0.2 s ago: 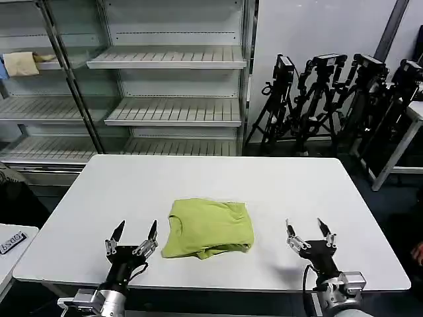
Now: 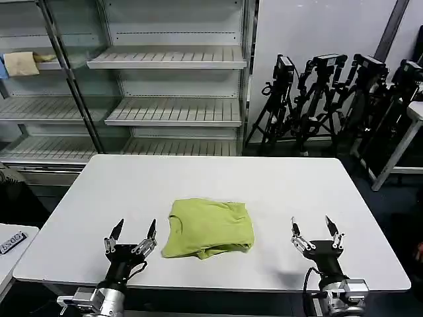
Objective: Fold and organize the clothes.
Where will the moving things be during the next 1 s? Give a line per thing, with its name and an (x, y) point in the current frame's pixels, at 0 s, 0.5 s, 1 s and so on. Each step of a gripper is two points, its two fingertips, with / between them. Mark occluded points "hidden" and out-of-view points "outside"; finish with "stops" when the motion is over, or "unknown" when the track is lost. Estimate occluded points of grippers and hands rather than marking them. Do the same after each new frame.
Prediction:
robot's right gripper: (294, 217)/(321, 215) (302, 215)/(333, 214) (305, 214)/(337, 213)

